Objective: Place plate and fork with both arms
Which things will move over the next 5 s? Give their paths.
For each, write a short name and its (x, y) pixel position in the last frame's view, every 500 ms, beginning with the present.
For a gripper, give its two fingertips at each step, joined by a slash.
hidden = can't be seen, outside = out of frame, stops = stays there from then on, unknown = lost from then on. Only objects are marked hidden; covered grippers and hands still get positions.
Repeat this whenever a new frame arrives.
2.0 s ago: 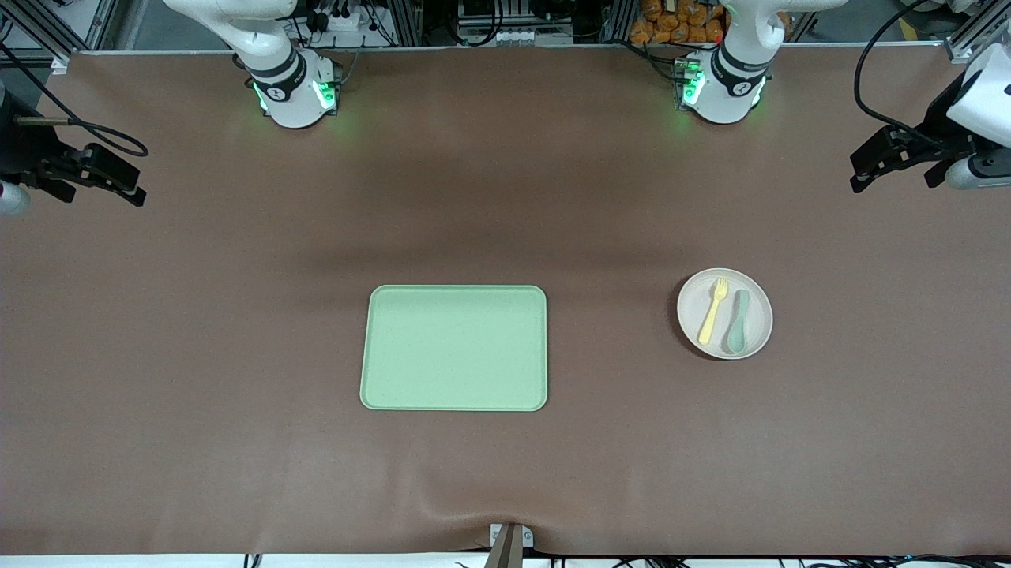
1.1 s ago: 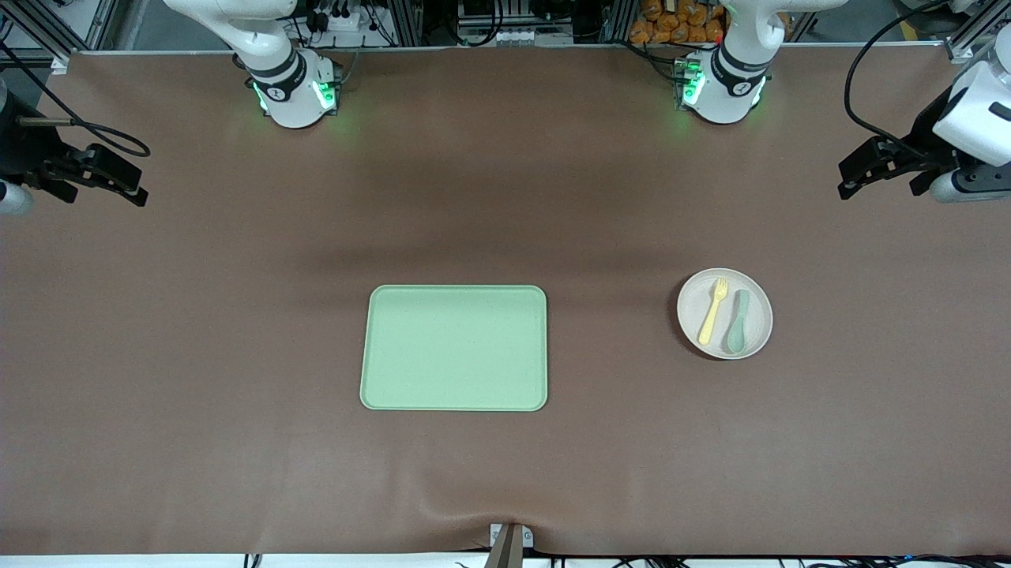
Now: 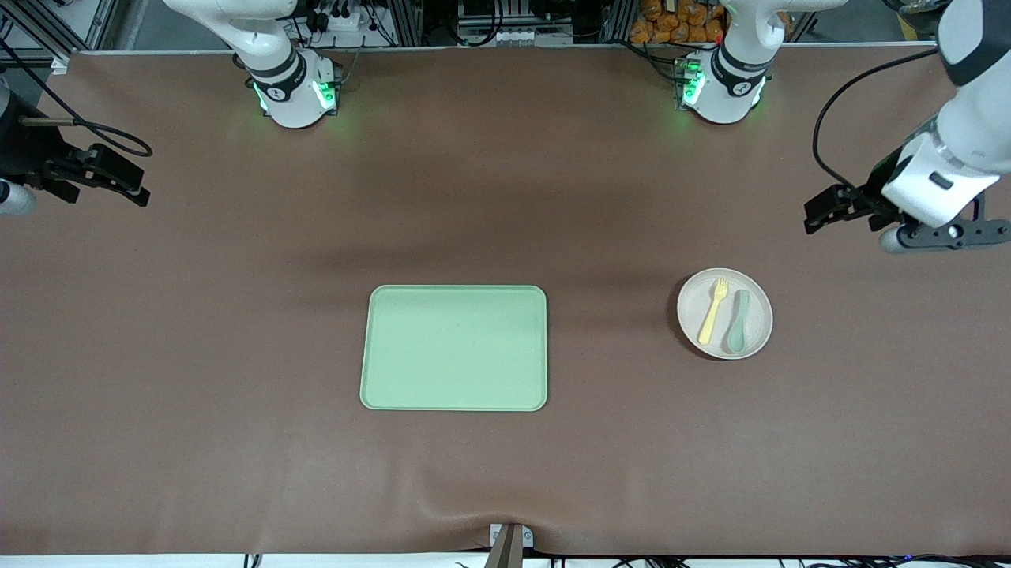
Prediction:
beige round plate: (725, 314) (725, 314) (725, 314) (725, 314) (725, 314) (725, 314) (725, 315) (709, 321) (667, 336) (625, 351) (578, 360)
yellow fork: (712, 311) (712, 311) (712, 311) (712, 311) (712, 311) (712, 311) (712, 311) (697, 318) (656, 334) (615, 350) (568, 357)
pale green spoon: (738, 322) (738, 322) (738, 322) (738, 322) (738, 322) (738, 322) (738, 322) (724, 329) (683, 344) (642, 358) (595, 366)
robot's left gripper: (809, 229)/(867, 226) (779, 271)/(831, 267) (768, 302)/(811, 297) (765, 316)/(804, 314) (759, 317)/(788, 316) (755, 318)/(778, 316) (757, 317)/(771, 316) (761, 319)/(764, 318) (739, 328)/(741, 328) (690, 349)/(692, 349) (619, 353)/(621, 353)

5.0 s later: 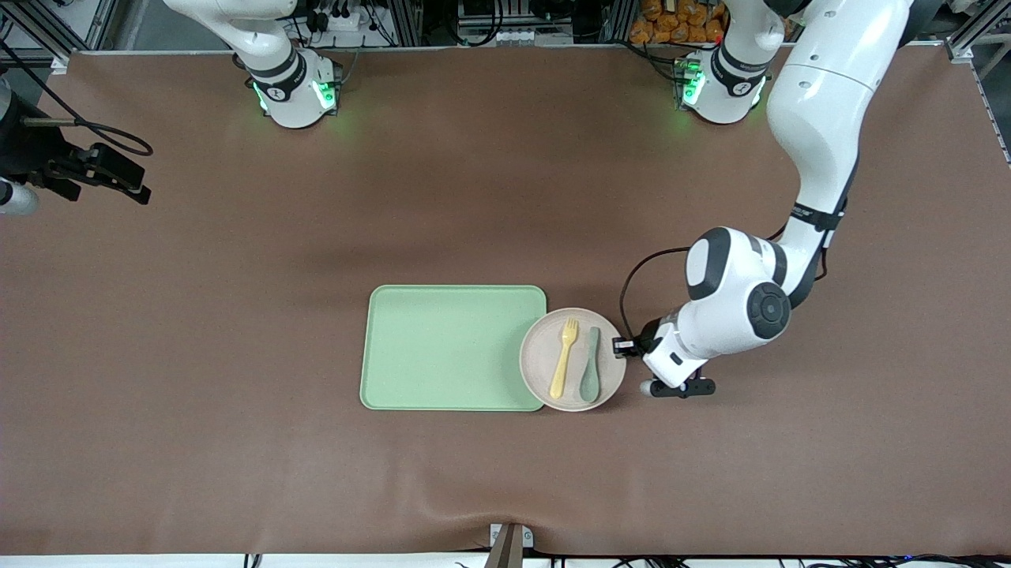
beige round plate: (573, 360) (509, 358) (484, 354) stops
yellow fork: (564, 357) (501, 355) (476, 352) stops
pale green spoon: (591, 366) (528, 363) (502, 358) stops
robot's left gripper: (616, 353)/(618, 353) (548, 348)/(550, 347) (524, 344)/(526, 344) (515, 346)/(528, 345) (511, 348)/(552, 345) (590, 334)/(640, 331) (680, 310)/(735, 303) (744, 285)/(801, 276) (788, 265)/(846, 252) (809, 258)/(871, 242) (809, 255)/(872, 240)
robot's right gripper: (81, 194)/(146, 198) (95, 205)/(158, 208) (110, 221)/(171, 224) (130, 243)/(187, 246) (198, 275)/(254, 275) (293, 303)/(346, 305) (367, 328)/(415, 333) (428, 333)/(460, 337) (452, 341)/(480, 346) (462, 336)/(486, 340) (460, 335)/(484, 339)

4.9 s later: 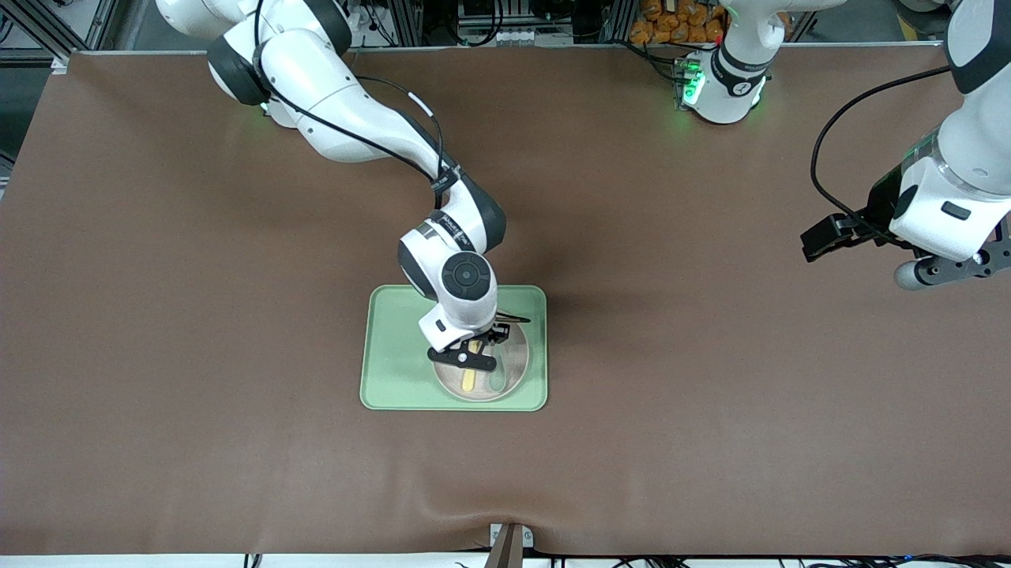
yellow fork: (472, 353) (472, 353) (471, 353) (450, 365) (418, 370) (403, 362) (399, 354) stops
robot's left gripper: (809, 255)/(872, 240) (812, 253)/(875, 237) (818, 250)/(881, 234) (826, 246)/(891, 235) (844, 224)/(912, 214) (839, 218)/(903, 208) (834, 215)/(899, 206) (837, 212)/(902, 203) (848, 211)/(914, 205) stops
robot's right gripper: (461, 335)/(485, 339) (461, 335)/(480, 339) (464, 336)/(476, 338) (451, 346)/(463, 349) (407, 350)/(420, 353) (394, 343)/(406, 345) (391, 335)/(402, 337) (375, 334)/(413, 339) (350, 327)/(394, 335) (279, 316)/(328, 326) (212, 287)/(267, 296)

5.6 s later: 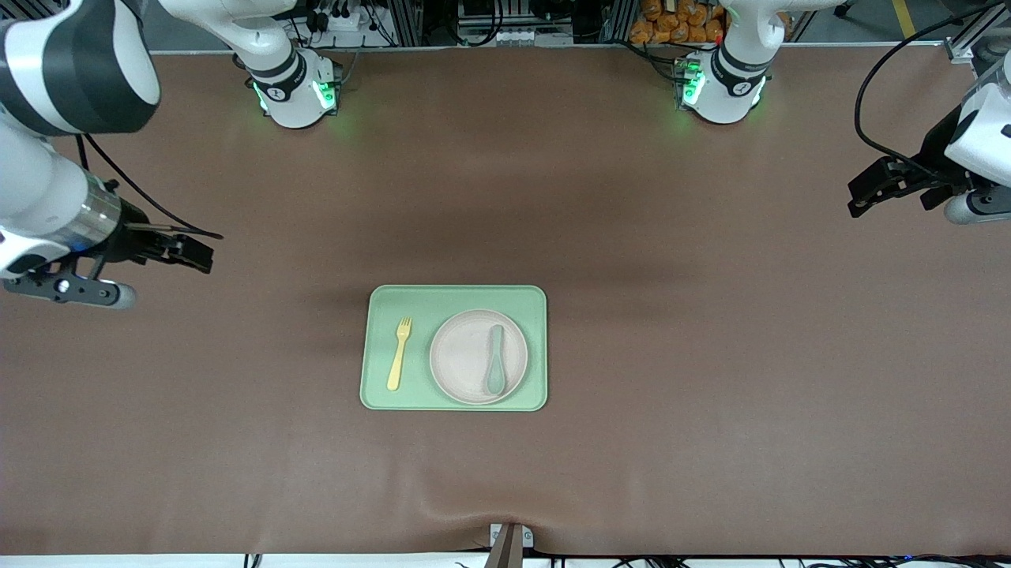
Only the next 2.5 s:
robot's right gripper: (146, 257)/(206, 266) (121, 236)/(183, 244) (89, 228)/(152, 236) (83, 208)/(147, 216) (72, 225)/(141, 225) (72, 224)/(141, 222)

